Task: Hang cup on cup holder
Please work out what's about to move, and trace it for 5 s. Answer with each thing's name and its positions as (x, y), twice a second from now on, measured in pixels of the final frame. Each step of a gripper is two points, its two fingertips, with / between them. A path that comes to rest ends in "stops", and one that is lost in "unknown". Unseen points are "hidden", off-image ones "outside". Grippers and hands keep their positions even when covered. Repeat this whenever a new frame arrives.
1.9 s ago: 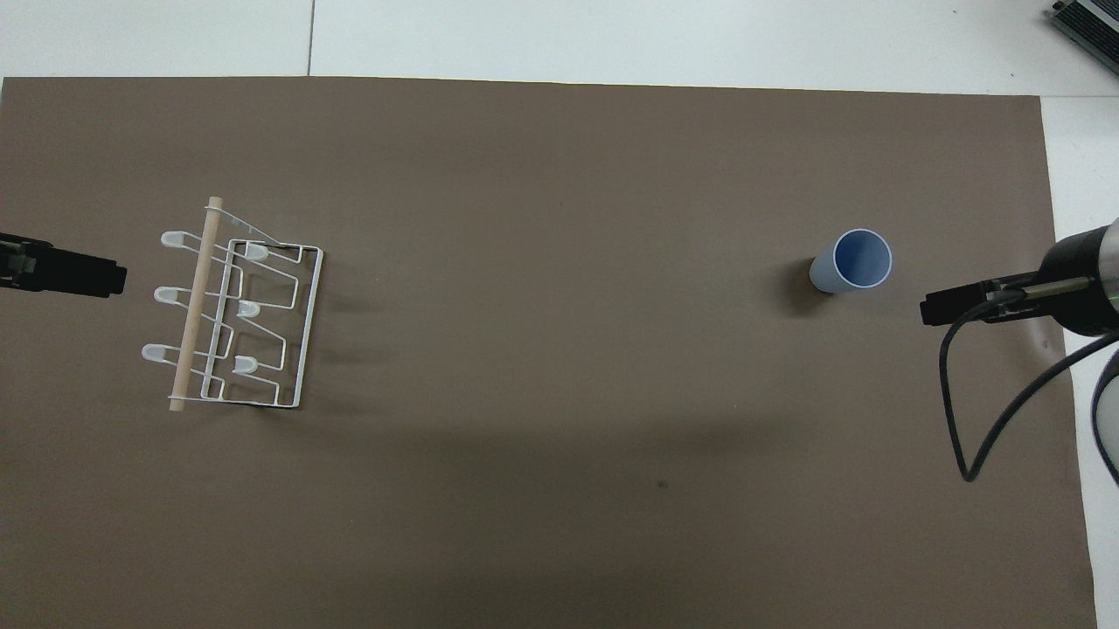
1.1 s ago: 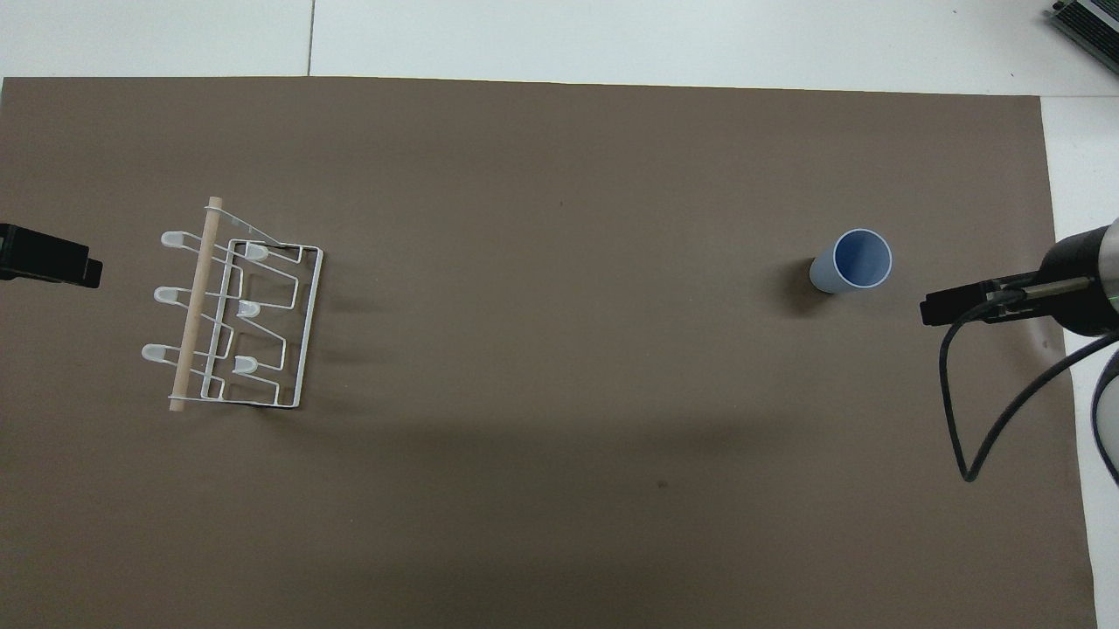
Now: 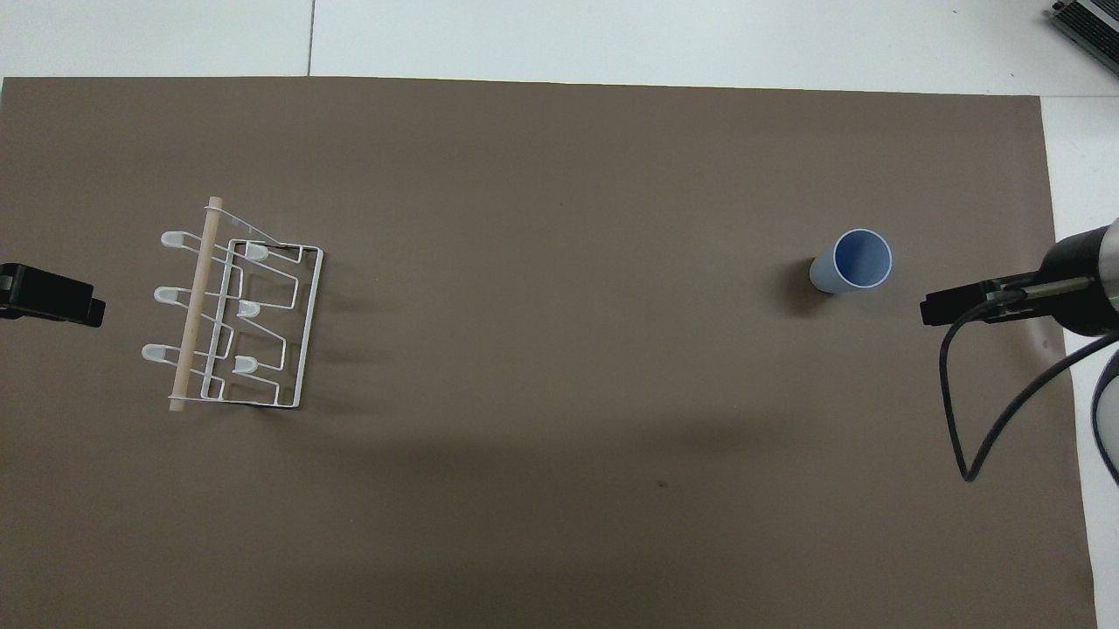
blue plastic cup: (851, 262) (851, 262) (851, 262) (851, 262) (851, 262) (851, 262) (851, 262) (851, 262) (857, 254) (904, 247) (948, 262)
robot's right gripper: (1018, 302)/(928, 313) (1022, 302)/(932, 312) (1025, 234)/(933, 244) (953, 217)/(868, 230) (859, 221)/(791, 233) (837, 259)/(776, 270) (853, 262)/(797, 278) (826, 269)/(815, 272) (827, 265)/(824, 266) (880, 245)/(876, 247) (945, 275)/(941, 276)

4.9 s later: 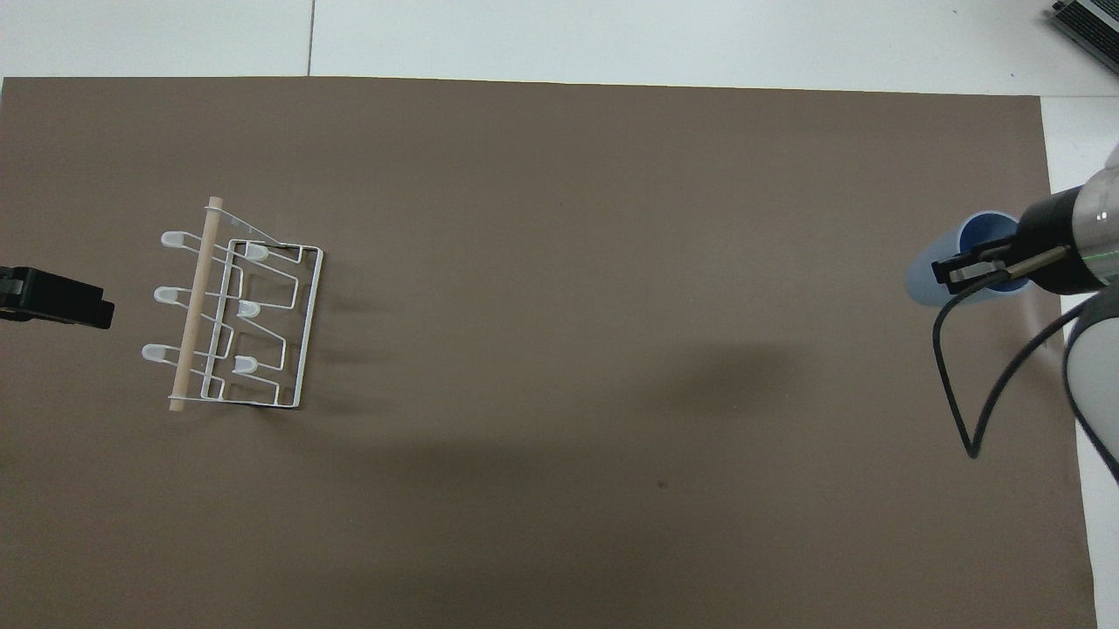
blue plastic cup: (970, 259) (894, 269) (685, 308) (479, 348) (398, 378) (378, 382) (379, 381) (379, 380) (385, 371) (386, 359) (369, 341)
robot's left gripper: (100, 314)/outside (114, 316)/(8, 305) (126, 316)/(24, 298) (200, 347)/(135, 278) (224, 371)/(205, 271) (266, 397)/(277, 290) (327, 430)/(346, 320) (351, 432)/(367, 321) (363, 415)/(374, 335) (365, 408)/(374, 329) (346, 388)/(352, 311)
robot's right gripper: (944, 270)/(939, 272) (876, 278)/(872, 279) (668, 315)/(664, 315) (468, 345)/(463, 345) (382, 374)/(377, 373) (362, 379)/(356, 378) (365, 376)/(359, 376) (364, 377)/(358, 377) (368, 365)/(363, 364) (373, 367)/(356, 364) (408, 378)/(325, 362)

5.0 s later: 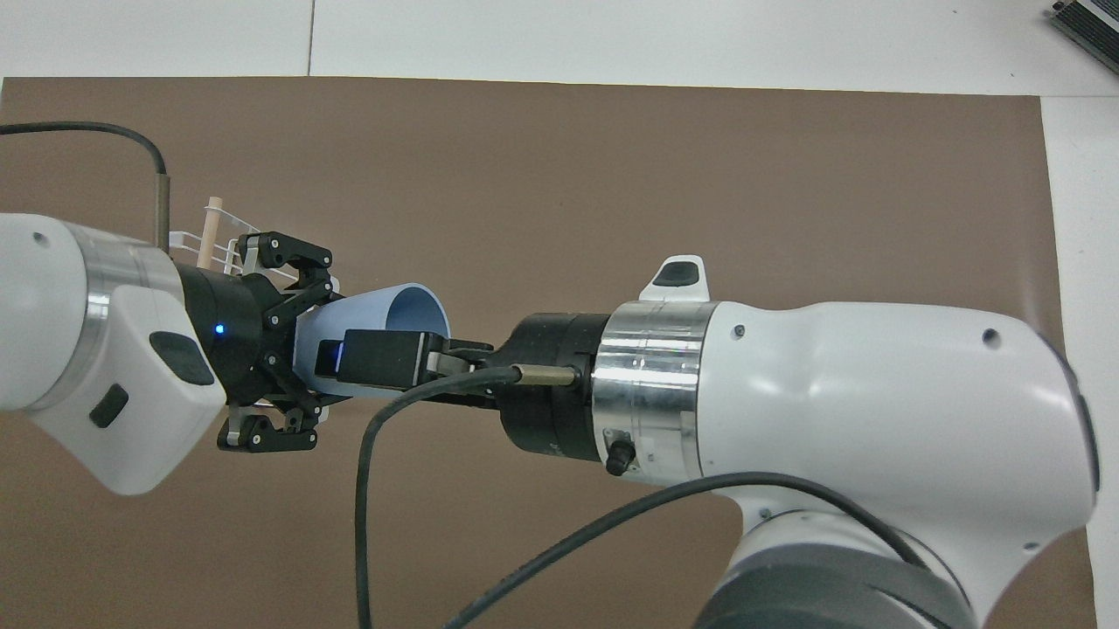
blue plastic cup: (369, 341) (315, 322) (254, 298) (198, 275) (207, 252) (219, 239) (222, 239) hidden hidden hidden hidden
robot's left gripper: (346, 388)/(352, 311) (279, 363)/(282, 290) (181, 335)/(188, 263) (136, 303)/(140, 233) (152, 281)/(156, 218) (169, 250)/(187, 192) (169, 254)/(188, 200) (165, 260)/(185, 206) (174, 281)/(198, 205) (192, 309)/(164, 230) (186, 336)/(117, 275)
robot's right gripper: (408, 378)/(325, 362) (456, 353)/(377, 341) (652, 305)/(578, 306) (803, 293)/(727, 292) (878, 305)/(800, 301) (896, 318)/(818, 313) (919, 318)/(827, 309) (954, 314)/(861, 300) (965, 314)/(873, 298) stops

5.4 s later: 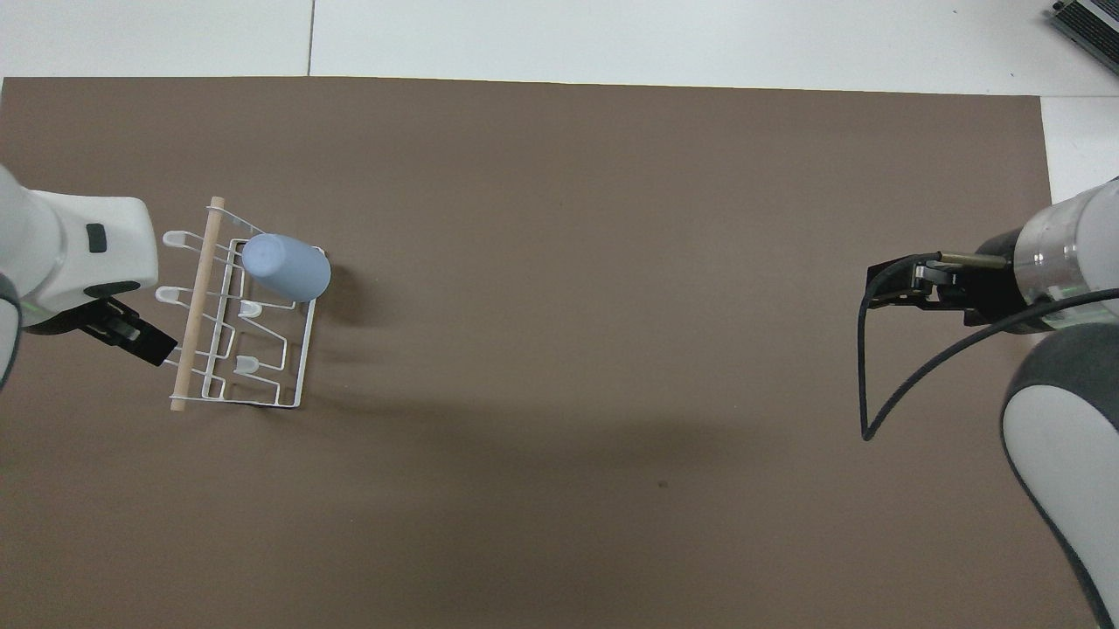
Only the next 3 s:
robot's left gripper: (150, 344)/(66, 298) (95, 305)/outside (73, 309)/outside (48, 294)/outside (46, 298)/outside (64, 301)/outside (62, 329)/outside

